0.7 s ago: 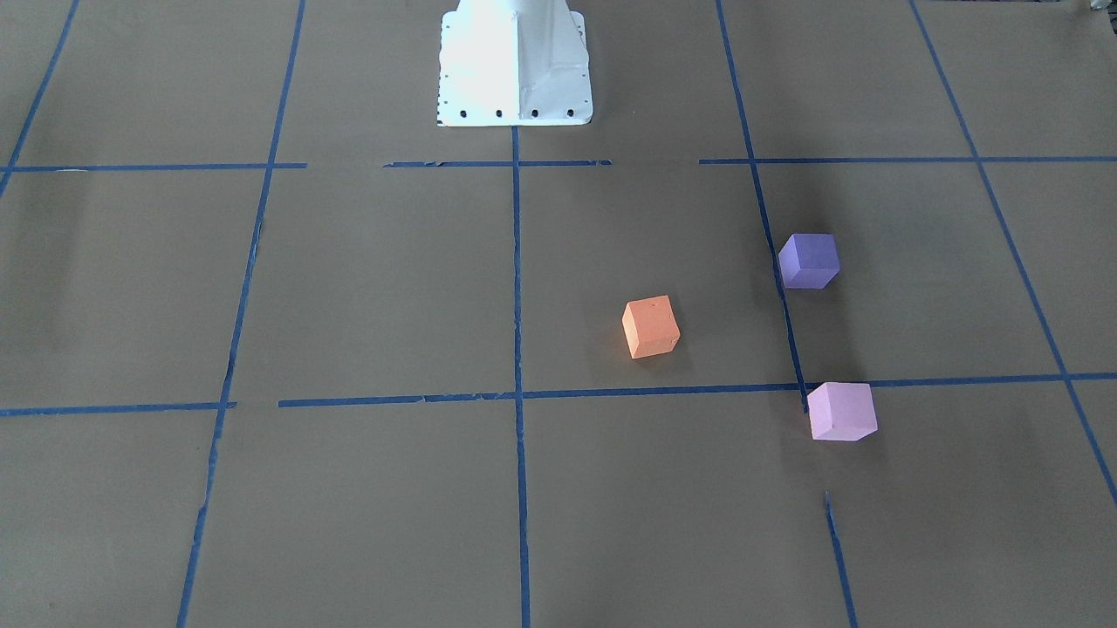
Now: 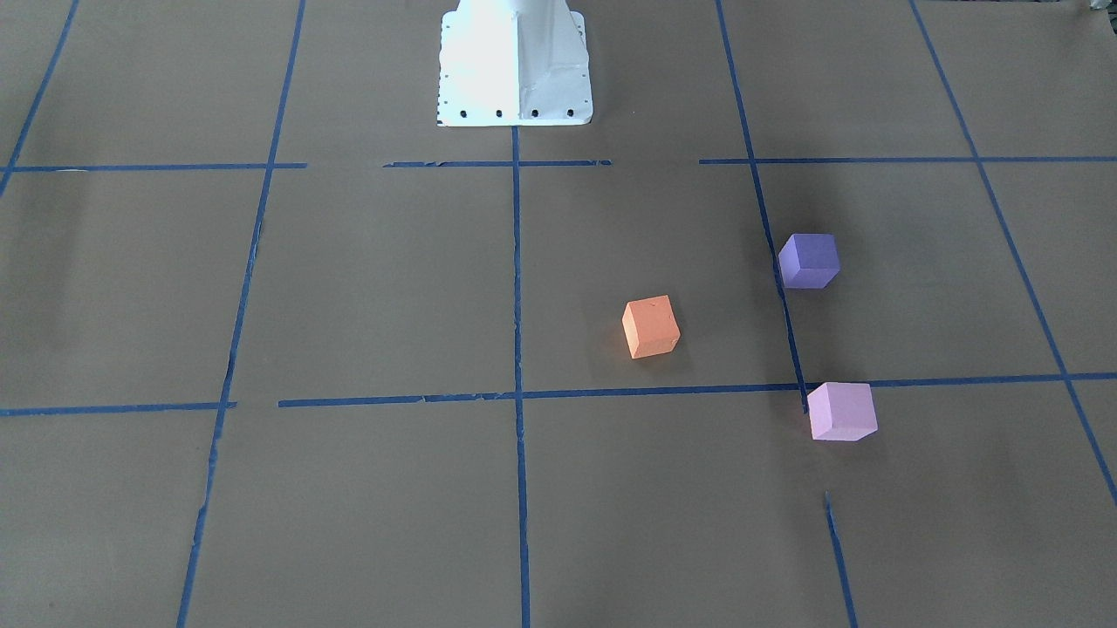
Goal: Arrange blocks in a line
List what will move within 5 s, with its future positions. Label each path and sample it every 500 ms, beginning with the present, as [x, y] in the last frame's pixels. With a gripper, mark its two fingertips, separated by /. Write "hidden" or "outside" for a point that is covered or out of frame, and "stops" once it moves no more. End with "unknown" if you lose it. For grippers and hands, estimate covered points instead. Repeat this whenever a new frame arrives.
orange block: [651, 326] [651, 326] [651, 326] [651, 326] [651, 326] [651, 326] [669, 332] [719, 335] [810, 332] [834, 331] [831, 330]
robot's left gripper: outside outside/[1075, 276] [929, 328]/[863, 319] [742, 330]/[679, 334] [695, 328]/[635, 338] [685, 328]/[628, 339] [670, 332]/[630, 340] [744, 345]/[709, 349] [845, 344]/[810, 343] [848, 338]/[807, 335] [876, 335]/[817, 333]

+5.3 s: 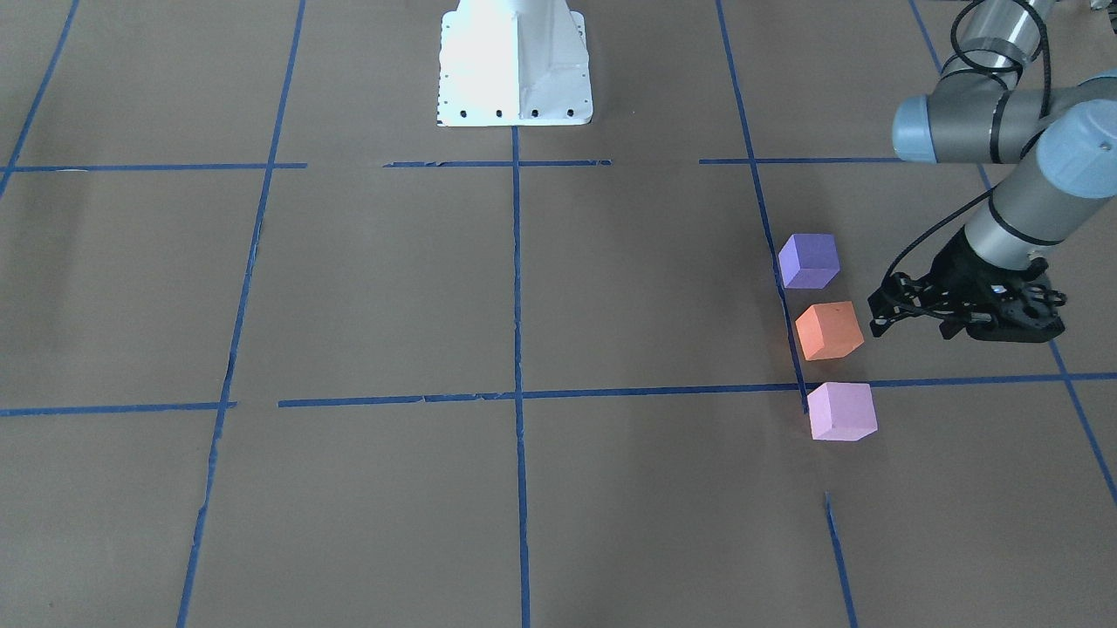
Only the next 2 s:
robot's left gripper: [939, 336]/[875, 332] outside/[1060, 290] outside stops

